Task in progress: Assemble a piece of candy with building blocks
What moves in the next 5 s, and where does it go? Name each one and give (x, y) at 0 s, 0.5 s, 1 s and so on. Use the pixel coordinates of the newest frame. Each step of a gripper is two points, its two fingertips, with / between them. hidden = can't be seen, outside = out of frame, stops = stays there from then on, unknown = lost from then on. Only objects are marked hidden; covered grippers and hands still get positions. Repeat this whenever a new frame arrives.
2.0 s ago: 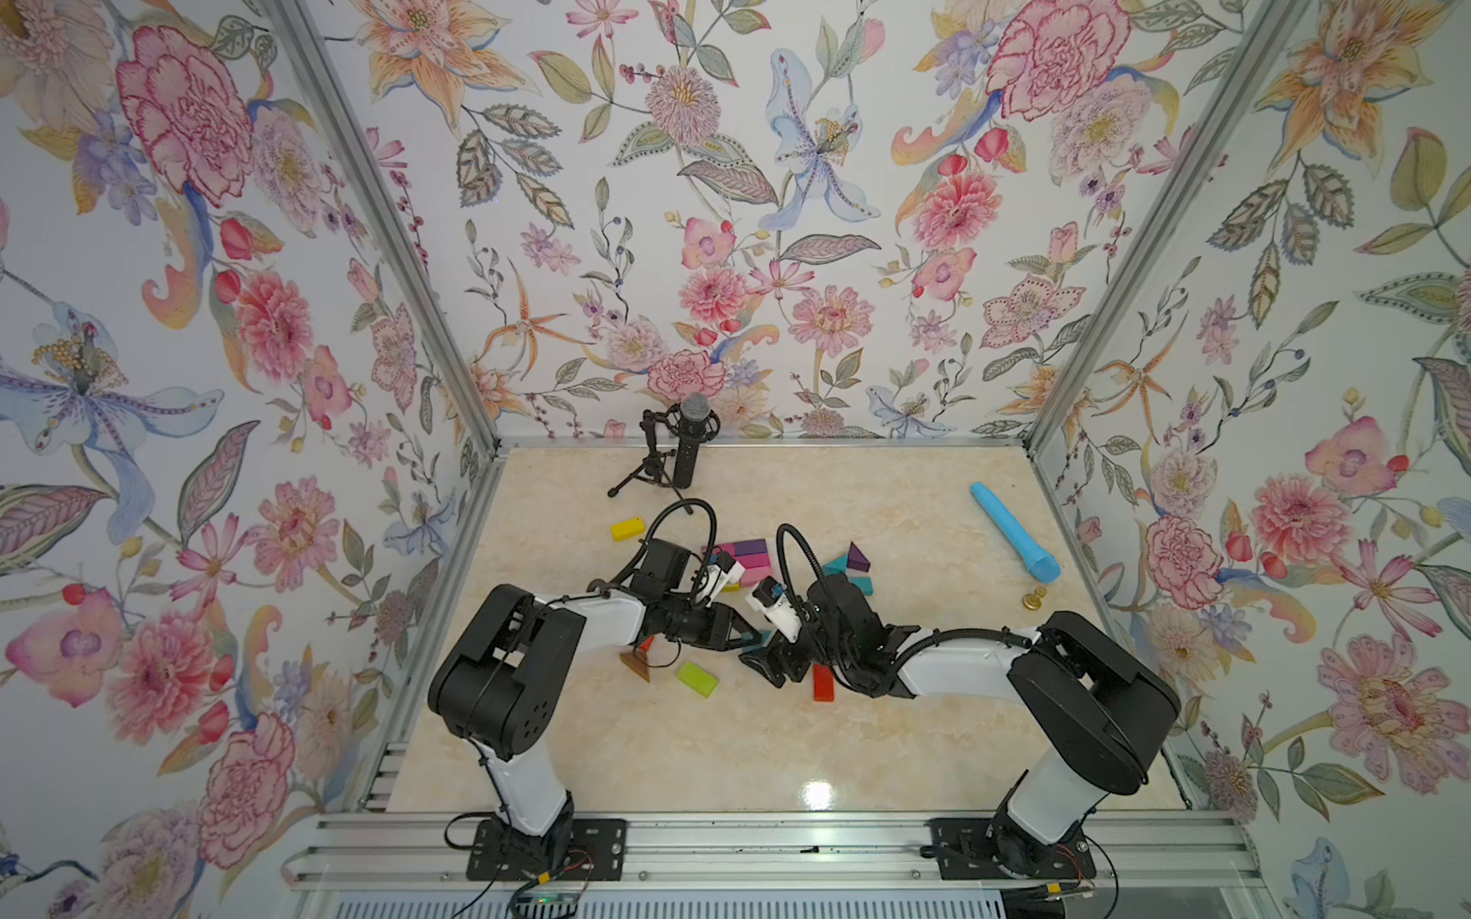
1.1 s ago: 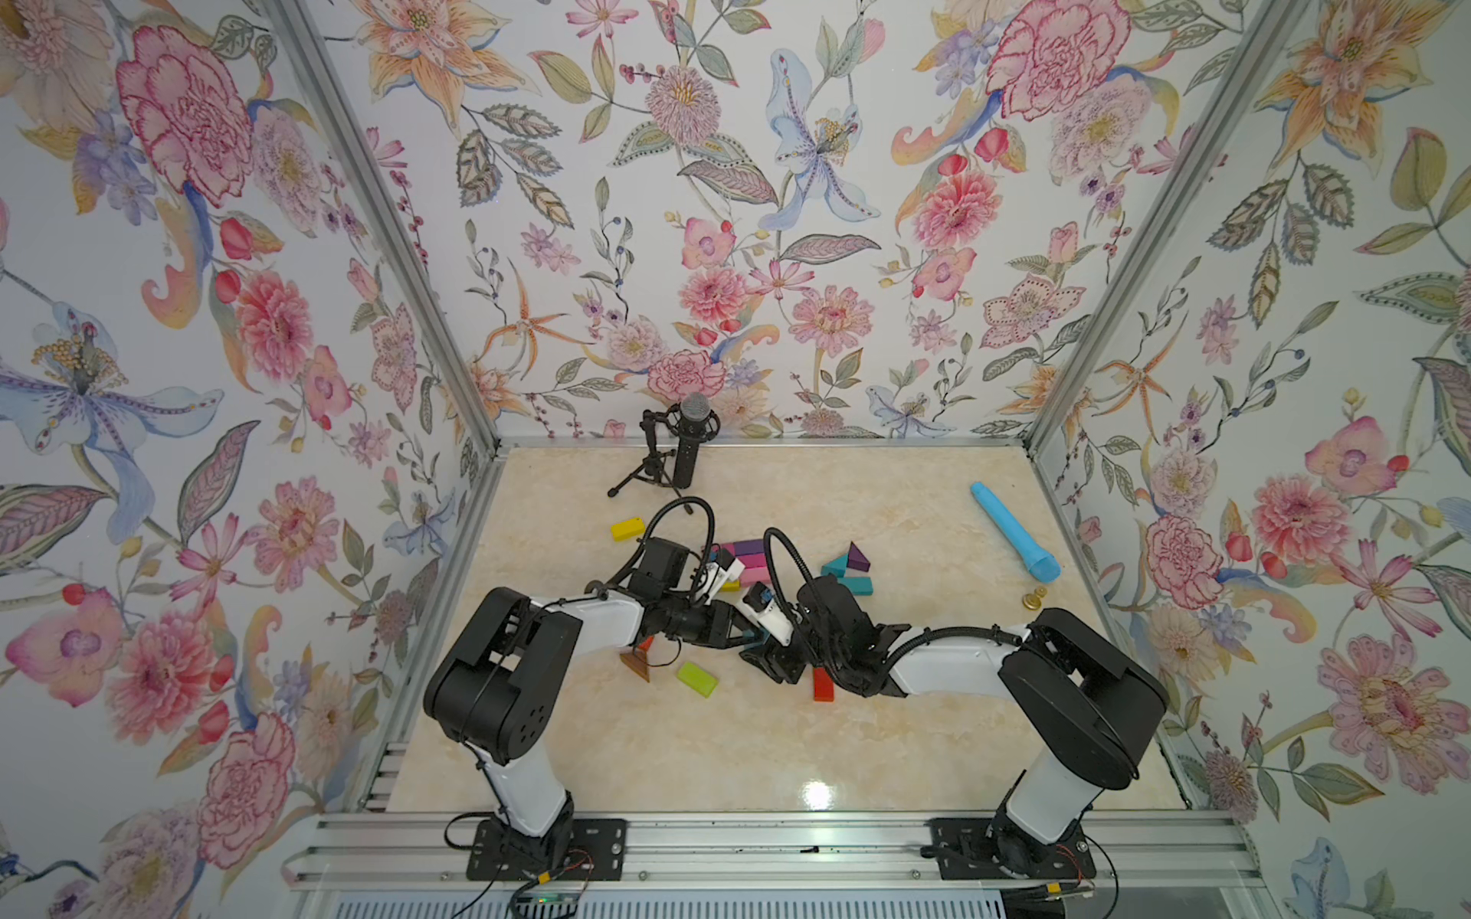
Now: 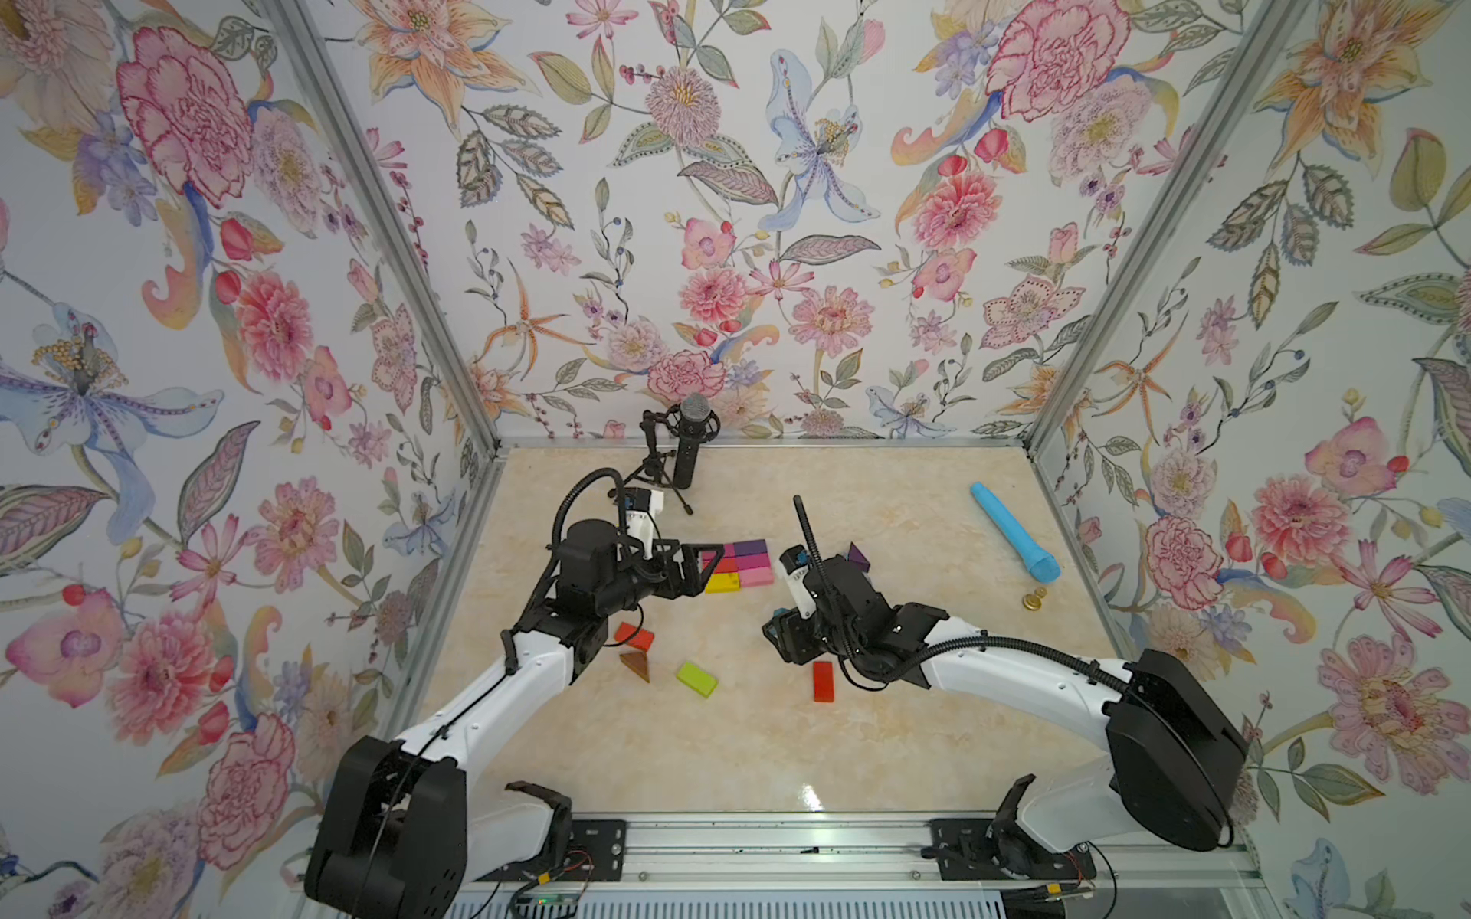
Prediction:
robot's left gripper: (681, 544)/(722, 550) (632, 572)/(682, 569) (629, 580)/(680, 577) (629, 580)/(679, 577) (627, 584)/(677, 580) (630, 586)/(680, 582) (633, 596)/(680, 587) (632, 588)/(680, 579) (629, 588)/(678, 579) (618, 592)/(671, 586) (611, 630)/(664, 627)
robot's right gripper: (765, 629)/(794, 615) (743, 630)/(774, 623) (729, 621)/(760, 615) (735, 621)/(767, 615) (729, 623)/(771, 614) (738, 659)/(784, 644) (723, 641)/(763, 630) (703, 631)/(740, 622) (694, 625)/(731, 617) (710, 635)/(751, 626) (767, 617)/(812, 609)

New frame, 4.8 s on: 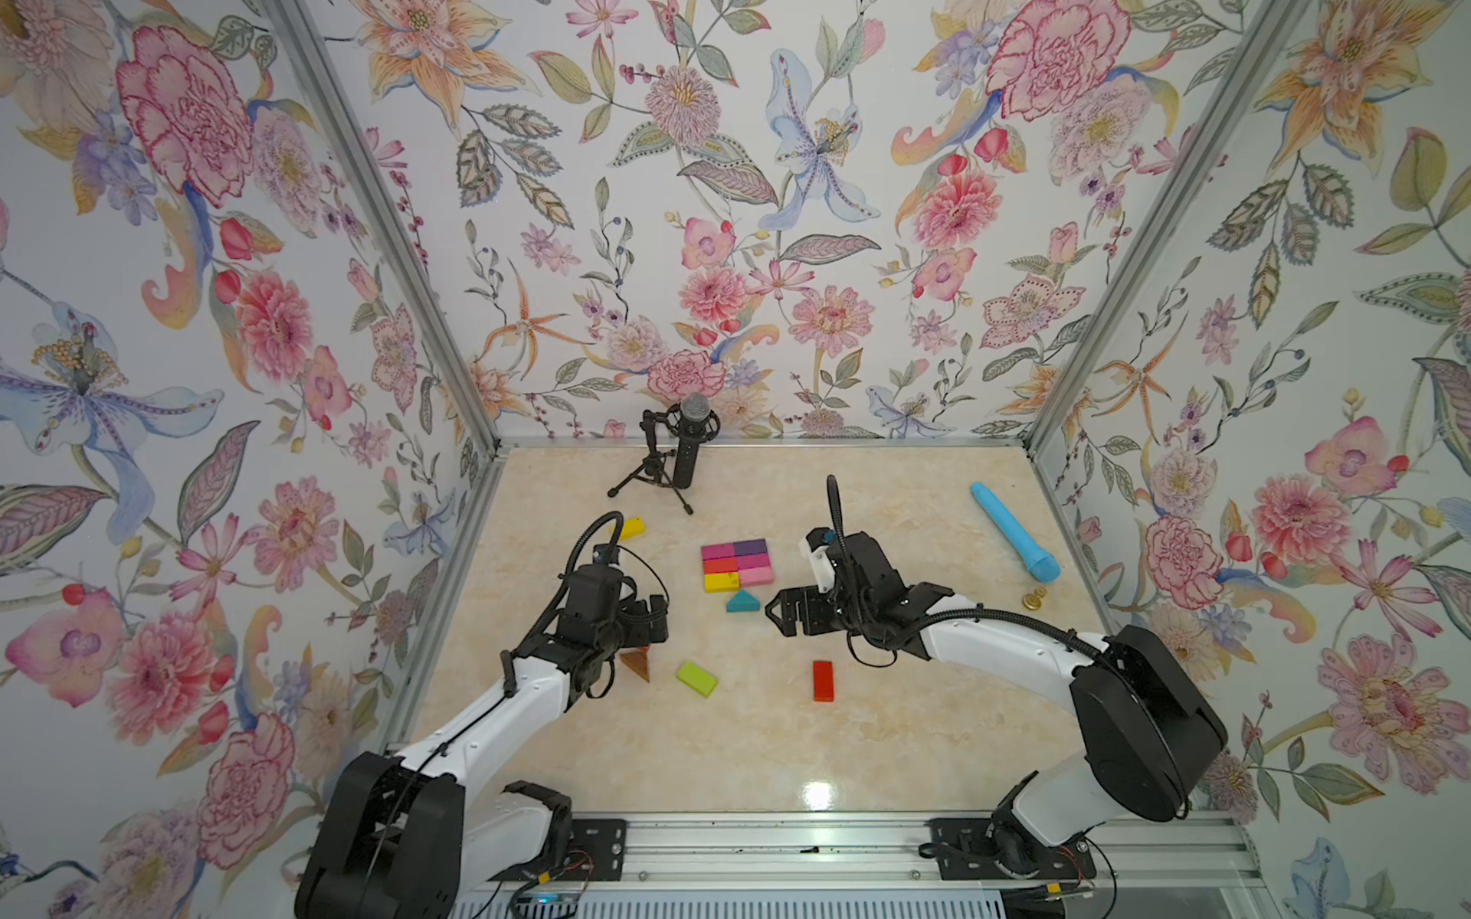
brown triangular block: (637, 662) hidden hidden hidden hidden hidden hidden (662, 636) hidden hidden hidden
robot's left gripper: (610, 610)/(665, 606) (624, 646)/(673, 644) (626, 657)/(656, 655) (638, 654)/(662, 654) (668, 635)/(698, 642) (663, 644)/(693, 651) (644, 645)/(671, 648) (625, 640)/(656, 638) (563, 619)/(612, 599) stops
robot's right gripper: (766, 612)/(812, 605) (765, 624)/(808, 613) (764, 628)/(805, 616) (775, 627)/(816, 616) (782, 622)/(824, 611) (783, 624)/(826, 612) (771, 628)/(814, 611) (737, 632)/(778, 601) (658, 639)/(699, 602) (651, 653)/(687, 612) (646, 653)/(675, 616)

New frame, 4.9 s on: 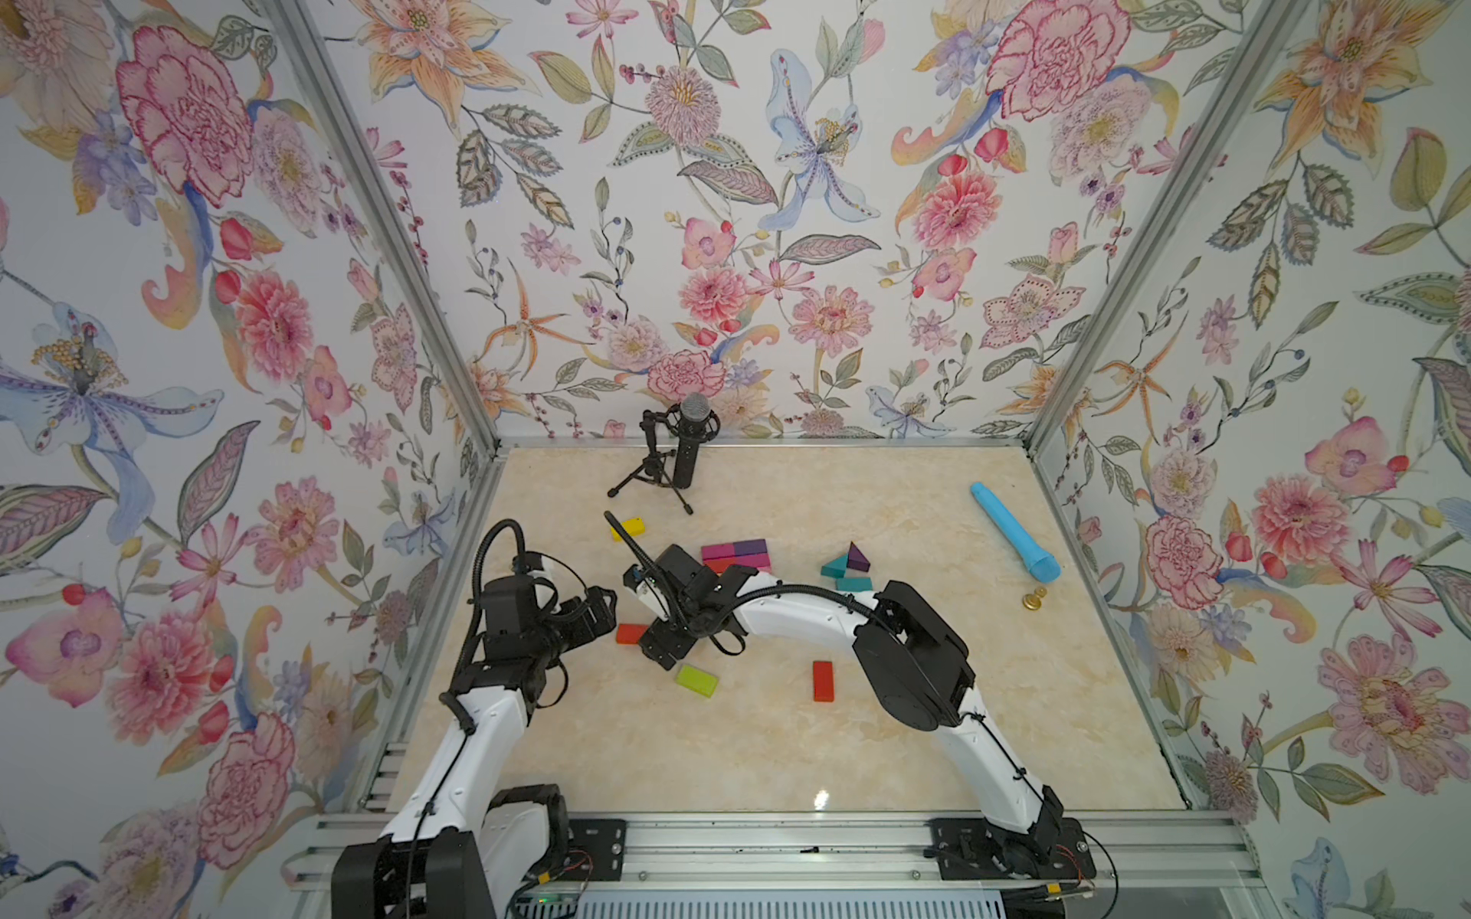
robot's left gripper: (566, 615)/(614, 595) (566, 616)/(614, 596) (566, 616)/(614, 596) (562, 616)/(609, 595) (579, 612)/(626, 594) (615, 604)/(661, 593) stops
robot's right gripper: (645, 653)/(676, 615) (647, 653)/(672, 620) (646, 649)/(669, 621) (645, 647)/(666, 621) (690, 584)/(716, 567) (692, 501)/(721, 492) (707, 513)/(736, 505) (713, 520)/(742, 513) stops

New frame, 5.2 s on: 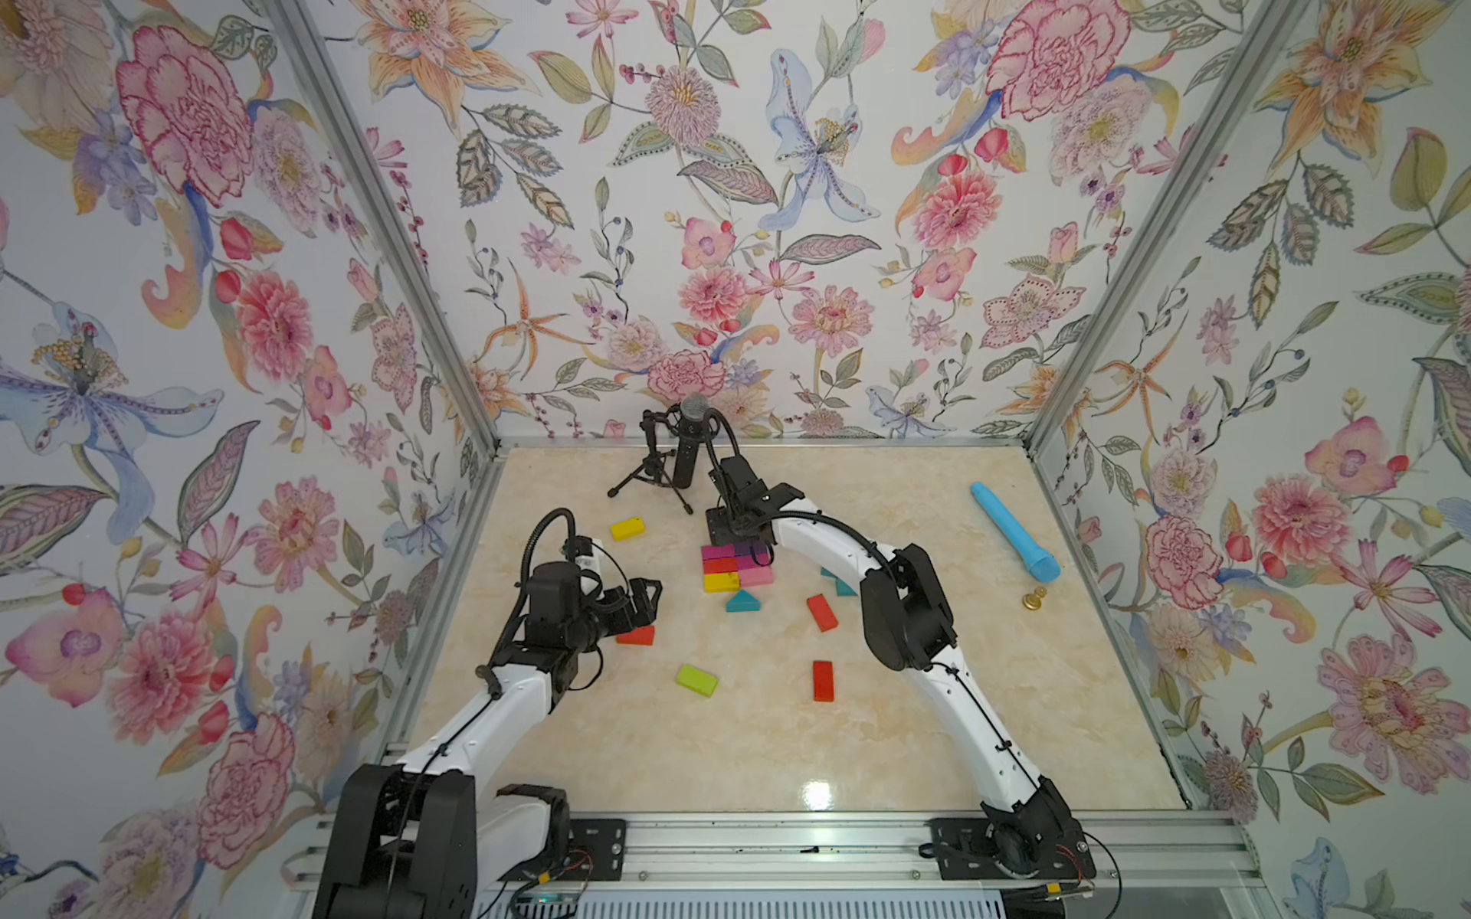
robot's left gripper: (615, 597)/(661, 586) (612, 603)/(659, 592) (601, 607)/(653, 598) (660, 617)/(711, 616) (665, 605)/(716, 604) (658, 598)/(709, 595) stops
robot's right gripper: (713, 528)/(747, 521) (713, 530)/(756, 518) (802, 590)/(854, 577) (822, 604)/(872, 600) (799, 618)/(830, 608) (806, 609)/(820, 601) (792, 618)/(816, 596) (773, 636)/(804, 621) (775, 627)/(805, 618) (785, 623)/(815, 615) (849, 595)/(883, 590)

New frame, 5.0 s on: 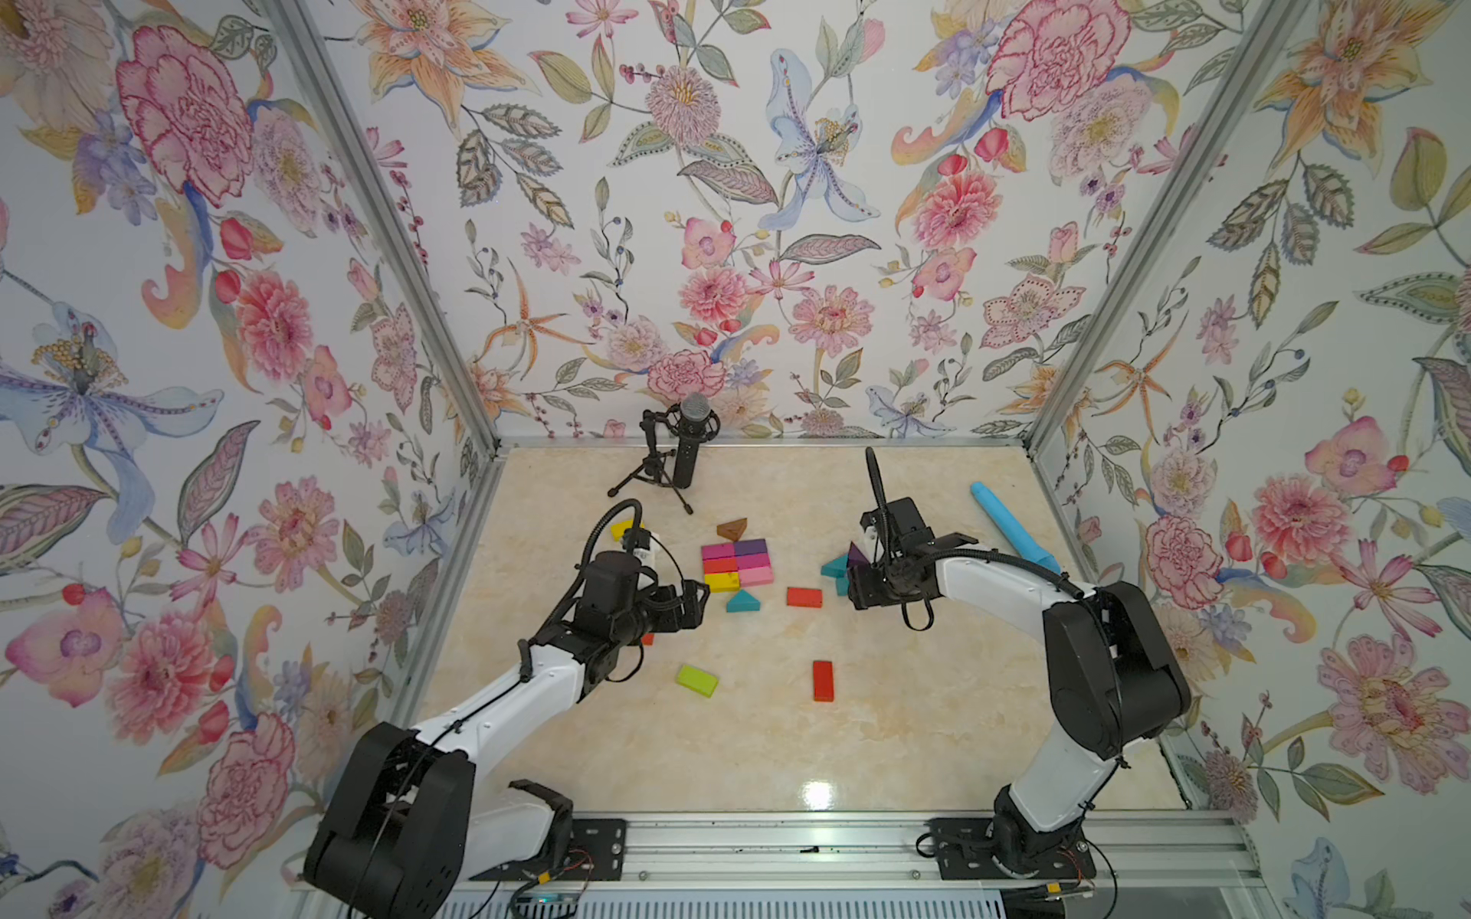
red rectangular block: (823, 680) (823, 680) (823, 680) (823, 680) (823, 680) (823, 680) (833, 668) (859, 639) hidden hidden hidden
robot's right gripper: (849, 595)/(883, 590) (841, 586)/(876, 580) (827, 590)/(860, 584) (823, 590)/(854, 585) (823, 597)/(861, 592) (801, 669)/(842, 658) (806, 684)/(823, 678) (861, 629)/(878, 628) (847, 632)/(884, 630) (829, 644)/(866, 641) (812, 639)/(847, 635)

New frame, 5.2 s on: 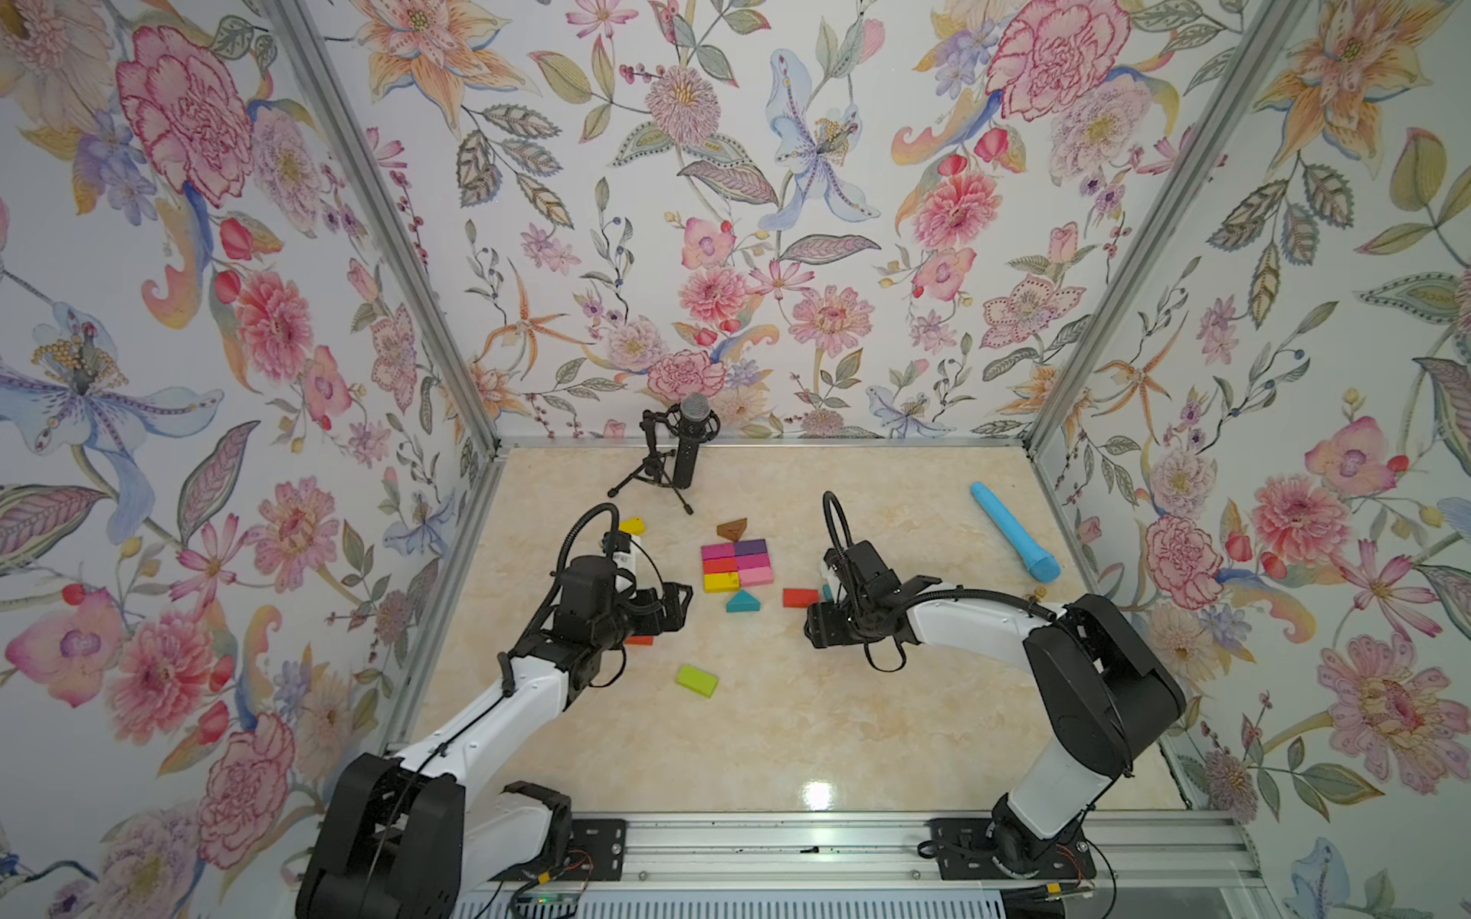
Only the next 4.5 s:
orange-red rectangular block: (634, 634) (634, 634) hidden hidden hidden hidden hidden hidden hidden (802, 627)
robot's left gripper: (642, 594)/(691, 591) (623, 595)/(676, 593) (606, 622)/(660, 623) (621, 629)/(653, 633) (688, 572)/(723, 577) (774, 612)/(809, 619) (797, 612)/(831, 618) (790, 617)/(824, 624) (786, 619)/(829, 627) (783, 584)/(841, 600)
robot's right gripper: (805, 632)/(840, 628) (794, 650)/(838, 642) (796, 640)/(840, 630) (822, 609)/(865, 604) (863, 584)/(911, 583) (887, 593)/(937, 597) (895, 594)/(943, 601) (897, 594)/(945, 601) (898, 594)/(946, 601) (866, 611)/(913, 607)

